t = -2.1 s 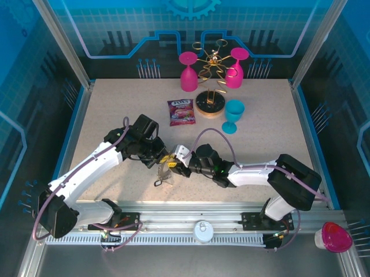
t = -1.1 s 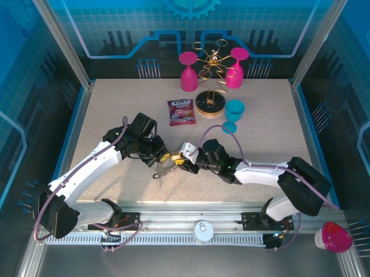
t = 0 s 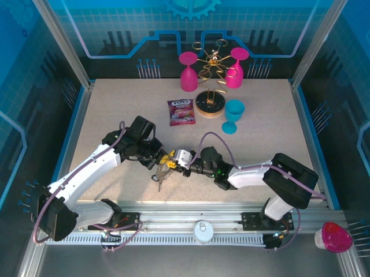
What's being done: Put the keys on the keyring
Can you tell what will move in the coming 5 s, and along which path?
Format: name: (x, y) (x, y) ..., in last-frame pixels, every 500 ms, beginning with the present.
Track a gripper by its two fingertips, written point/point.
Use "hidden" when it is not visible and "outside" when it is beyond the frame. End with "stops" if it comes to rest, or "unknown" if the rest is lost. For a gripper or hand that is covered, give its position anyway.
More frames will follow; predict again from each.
large metal keyring with keys: (165, 168) (166, 167) (173, 164) (177, 165) (178, 167) (176, 166) (176, 159) (177, 161) (179, 160) stops
robot's left gripper: (166, 159)/(166, 159) (166, 157)/(167, 157) (146, 134)/(158, 130) (165, 146)/(169, 159) (172, 151)/(173, 158) (173, 154)/(173, 155) (175, 151)/(175, 151) (177, 152)/(177, 152) stops
robot's right gripper: (168, 162)/(170, 156) (168, 158)/(168, 158) (173, 157)/(173, 157) (177, 154)/(177, 154) (177, 154)/(177, 154) (176, 154)/(176, 154) (182, 158)/(183, 150) (182, 153)/(182, 149) (182, 152)/(182, 152) (183, 157)/(185, 150) (184, 157)/(185, 151)

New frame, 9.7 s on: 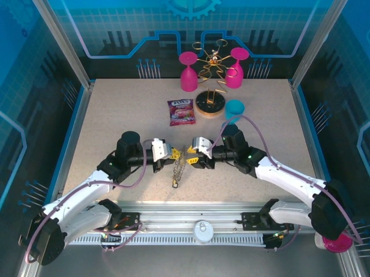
large metal keyring with keys: (180, 163) (182, 163) (180, 163) (181, 164) (181, 164) (180, 162) (174, 153) (157, 153) (175, 160) (179, 160) (179, 160)
robot's left gripper: (180, 155)/(180, 155) (181, 154)/(181, 154) (181, 153)/(181, 153) (180, 153)/(180, 154) (179, 155)/(179, 155) (176, 145)/(180, 159) (129, 122)/(152, 132) (111, 126)/(134, 124) (117, 129)/(140, 128) (113, 133)/(136, 132) (117, 134)/(137, 133)
robot's right gripper: (188, 160)/(189, 152) (183, 161)/(184, 151) (181, 162)/(182, 152) (184, 159)/(184, 157) (187, 156)/(187, 156) (184, 150)/(184, 149) (168, 142)/(168, 142) (164, 146)/(164, 146) (202, 161)/(202, 159) (217, 144)/(225, 136) (236, 136)/(249, 132)

